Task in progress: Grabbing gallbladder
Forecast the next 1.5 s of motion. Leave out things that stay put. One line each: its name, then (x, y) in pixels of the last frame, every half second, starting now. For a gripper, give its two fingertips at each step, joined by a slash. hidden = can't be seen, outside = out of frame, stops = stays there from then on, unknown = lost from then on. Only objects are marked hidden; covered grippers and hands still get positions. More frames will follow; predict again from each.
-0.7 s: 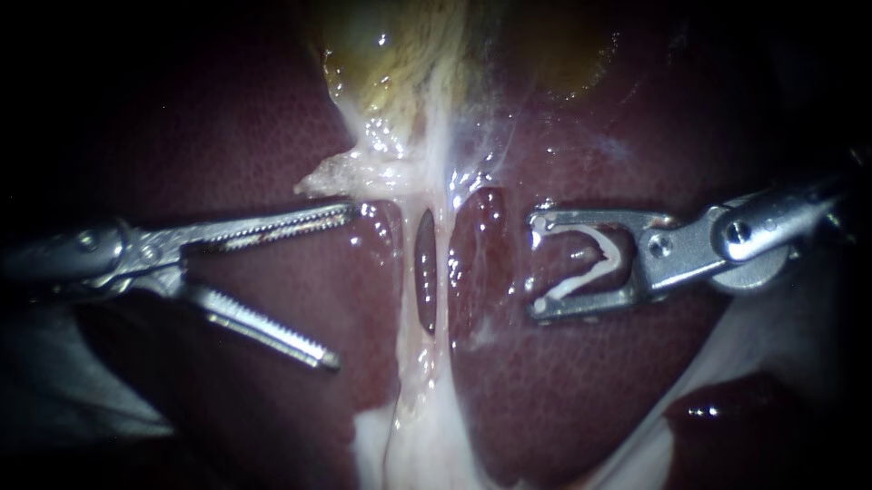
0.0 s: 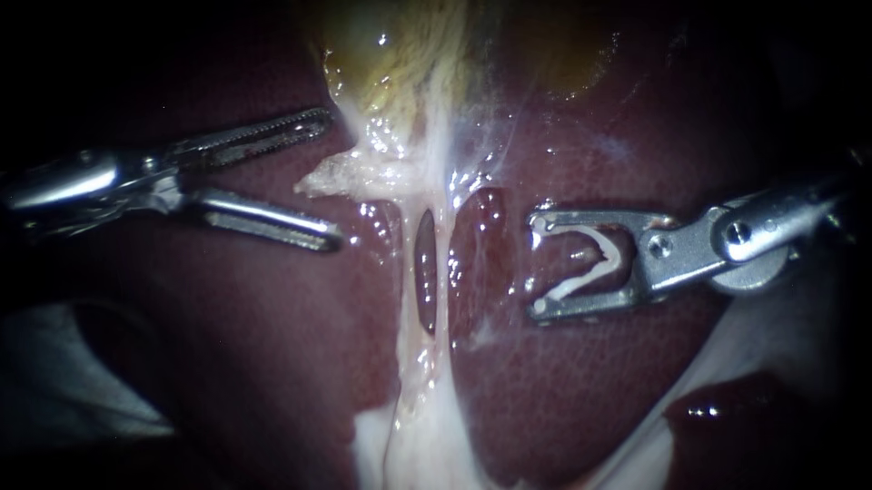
gallbladder: (406, 82) (406, 84) (403, 80) (393, 68)
left gripper: (330, 118)/(338, 242) (353, 170)/(368, 220) (353, 177)/(357, 188) (317, 136)/(322, 147)

